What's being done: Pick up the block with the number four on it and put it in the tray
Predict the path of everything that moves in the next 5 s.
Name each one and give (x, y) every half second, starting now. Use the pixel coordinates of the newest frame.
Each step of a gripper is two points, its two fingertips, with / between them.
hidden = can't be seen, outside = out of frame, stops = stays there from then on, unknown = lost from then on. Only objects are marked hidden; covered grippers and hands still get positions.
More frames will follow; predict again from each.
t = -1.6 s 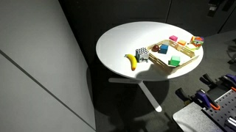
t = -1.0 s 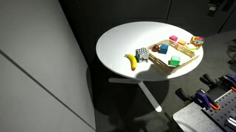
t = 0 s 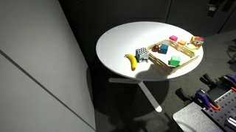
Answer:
black robot gripper: (209, 16)/(224, 11) (196, 19)/(210, 14) (182, 22)/(196, 18) (172, 25)/(185, 20) (170, 26)/(183, 22) (167, 27)/(180, 23) (161, 31)/(174, 26) (154, 35)/(166, 29) (150, 37)/(161, 32) (150, 39)/(161, 33) (147, 42)/(158, 37)

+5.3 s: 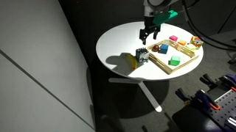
black-and-white patterned soft block: (142, 55) (142, 55) (142, 55) (142, 55) (142, 55) (142, 55) (142, 55) (142, 54) (142, 52) (142, 48) (145, 44)
black robot gripper: (144, 44)/(155, 39) (141, 49)/(150, 43) (139, 51)/(148, 44) (137, 52)/(147, 46) (137, 54)/(146, 47) (137, 54)/(145, 48) (139, 53)/(144, 49) (140, 52)/(143, 49) (140, 50)/(143, 47) (140, 45)/(143, 43) (143, 41)/(146, 39)

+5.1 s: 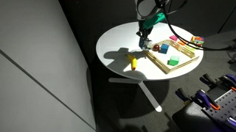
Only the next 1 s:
black-and-white patterned soft block: (145, 44) (151, 45) (156, 46)
black robot gripper: (143, 41)/(146, 39) (149, 41)/(152, 39) (153, 42)/(158, 39)

